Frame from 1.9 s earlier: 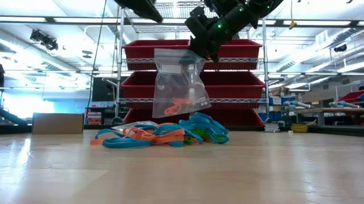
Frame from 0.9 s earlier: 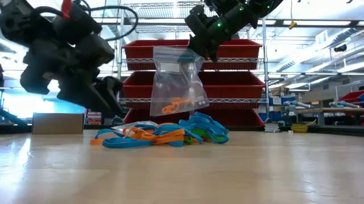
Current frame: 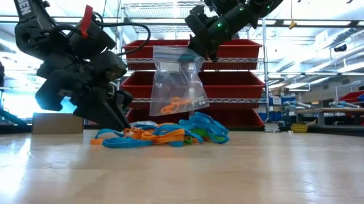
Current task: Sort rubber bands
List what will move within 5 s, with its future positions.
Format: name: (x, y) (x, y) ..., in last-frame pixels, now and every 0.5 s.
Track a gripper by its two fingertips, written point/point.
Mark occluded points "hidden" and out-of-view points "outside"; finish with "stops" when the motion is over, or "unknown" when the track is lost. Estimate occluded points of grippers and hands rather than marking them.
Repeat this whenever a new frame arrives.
orange rubber band: (135, 133) (136, 133) (138, 131) (128, 103) (136, 34) (155, 31) (175, 28) (180, 44) (181, 64) (182, 85) (184, 91)
robot's left gripper: (128, 129)/(122, 129) (131, 138)/(125, 138) (126, 141)/(125, 141) (116, 103)/(115, 103) (139, 35)/(139, 34) (160, 27)/(160, 27) (174, 29)/(174, 29) (166, 38)/(166, 38) (171, 37)/(168, 42) (165, 38)/(159, 43) (134, 58)/(126, 58)

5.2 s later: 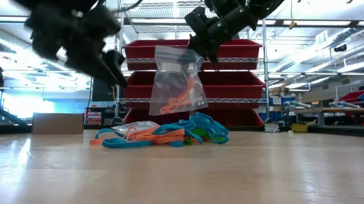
orange rubber band: (185, 92) (182, 90) (182, 90) (182, 90) (181, 90) (181, 90) (181, 90) (179, 96) (178, 100) stops
orange rubber band: (144, 131) (144, 131) (144, 131) (143, 108) (147, 72) (162, 66) (177, 60) (175, 98) stops
robot's left gripper: (128, 85)/(117, 82) (135, 130)/(124, 132) (146, 148)/(143, 150) (123, 126)/(123, 126) (143, 35)/(143, 35) (164, 14)/(164, 14) (171, 41)/(170, 42) (170, 25)/(166, 25) (125, 66)/(111, 61) (138, 114)/(128, 113) (140, 130)/(133, 129)

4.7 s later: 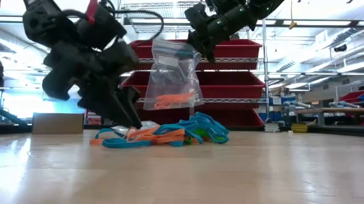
clear zip bag: (173, 75) (175, 77) (174, 76) (173, 76) (173, 75) (181, 82) (179, 81) stops
orange rubber band: (170, 103) (171, 104) (171, 104) (171, 104) (171, 104) (178, 111) (177, 110) (176, 109) stops
orange rubber band: (177, 99) (177, 100) (178, 100) (178, 100) (178, 101) (184, 107) (182, 105) stops
orange rubber band: (173, 97) (175, 99) (174, 99) (174, 99) (173, 99) (180, 106) (179, 105) (179, 104) stops
orange rubber band: (113, 140) (110, 139) (131, 125) (152, 112) (172, 99) (179, 107) (178, 105) (177, 105) stops
orange rubber band: (140, 135) (140, 135) (140, 135) (140, 135) (140, 135) (140, 135) (140, 135) (140, 135) (129, 92) (146, 25) (171, 27)
robot's left gripper: (139, 126)/(130, 125) (131, 135)/(130, 135) (141, 95)/(141, 95) (160, 41)/(160, 41) (164, 23)/(164, 23) (135, 103)/(128, 106) (135, 137)/(125, 140) (134, 148)/(133, 148) (117, 99)/(117, 99) (145, 19)/(145, 19) (172, 24)/(172, 24)
robot's right gripper: (175, 58)/(175, 58) (175, 58)/(175, 58) (175, 58)/(175, 58) (175, 58)/(175, 58) (177, 62)/(177, 62) (180, 65)/(180, 65) (178, 63)/(178, 63) (178, 63)/(178, 63) (178, 63)/(178, 63) (178, 63)/(178, 63) (176, 60)/(176, 60)

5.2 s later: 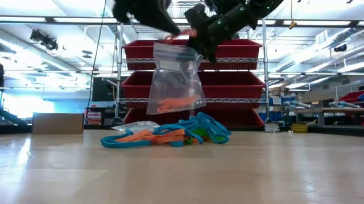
orange rubber band: (181, 35) (174, 70) (177, 95) (179, 99) (177, 96) stops
orange rubber band: (135, 137) (135, 137) (135, 137) (135, 137) (135, 137) (134, 135) (132, 132) (135, 104) (131, 77) (127, 104) (126, 120)
blue rubber band: (117, 137) (117, 137) (117, 137) (117, 137) (117, 137) (119, 135) (121, 133) (127, 105) (121, 75) (116, 103) (112, 123)
robot's left gripper: (178, 33)/(178, 33) (169, 52)/(169, 52) (176, 34)/(172, 34) (127, 24)/(116, 18) (130, 107)/(119, 106) (143, 141)/(133, 141) (145, 141)/(144, 142) (147, 86)/(146, 86) (142, 57)/(142, 57) (132, 98)/(131, 98) (137, 121)/(129, 121)

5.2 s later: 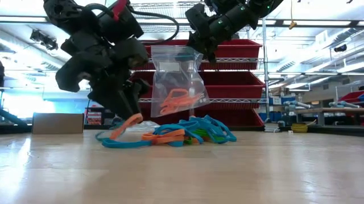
orange rubber band: (126, 127) (133, 134) (133, 134) (135, 131) (122, 111) (145, 65) (168, 20) (184, 50) (182, 59) (180, 68) (178, 76)
robot's left gripper: (140, 121)/(132, 120) (144, 117)/(144, 117) (134, 118)/(123, 116) (147, 141)/(139, 142) (131, 115)/(131, 115) outside (181, 16)/(181, 16) (184, 30)/(179, 28) (172, 29)/(167, 28) (134, 42)/(121, 36) (140, 112)/(125, 112)

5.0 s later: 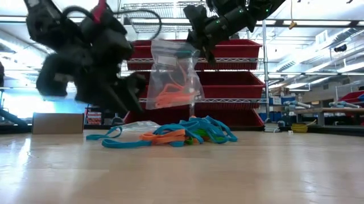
clear zip bag: (175, 75) (175, 76) (175, 77) (175, 78) (175, 78) (176, 78) (178, 80) (182, 85) (184, 87) stops
orange rubber band: (172, 101) (172, 103) (172, 104) (171, 104) (172, 104) (172, 103) (174, 106) (179, 109) stops
orange rubber band: (178, 98) (177, 99) (176, 100) (175, 100) (176, 100) (176, 100) (179, 102) (184, 106) stops
orange rubber band: (174, 98) (174, 99) (173, 100) (173, 100) (173, 100) (173, 99) (175, 102) (180, 105) stops
orange rubber band: (173, 99) (172, 99) (172, 100) (171, 100) (172, 100) (172, 100) (174, 102) (179, 106) stops
orange rubber band: (172, 91) (173, 93) (173, 94) (173, 94) (173, 94) (173, 94) (176, 97) (180, 100) (183, 102) stops
orange rubber band: (178, 76) (176, 80) (174, 83) (172, 85) (172, 85) (172, 86) (175, 88) (179, 93) (181, 96) stops
orange rubber band: (162, 135) (153, 87) (144, 39) (155, 9) (169, 30) (176, 44) (178, 73) (180, 100) (182, 102) stops
robot's left gripper: (140, 112)/(125, 112) (160, 145)/(153, 147) (128, 90)/(127, 90) outside (175, 32)/(175, 32) (178, 36)/(175, 33) (170, 44)/(166, 42) (140, 31)/(126, 24) (123, 87)/(100, 85) (157, 142)/(142, 144) (145, 145)/(144, 145)
robot's right gripper: (174, 57)/(174, 57) (175, 57)/(175, 57) (175, 58)/(175, 58) (175, 57)/(175, 57) (174, 57)/(174, 57) (174, 57)/(174, 57) (174, 57)/(174, 57) (180, 66)/(180, 66) (182, 67)/(182, 67) (180, 65)/(180, 65) (179, 64)/(179, 64)

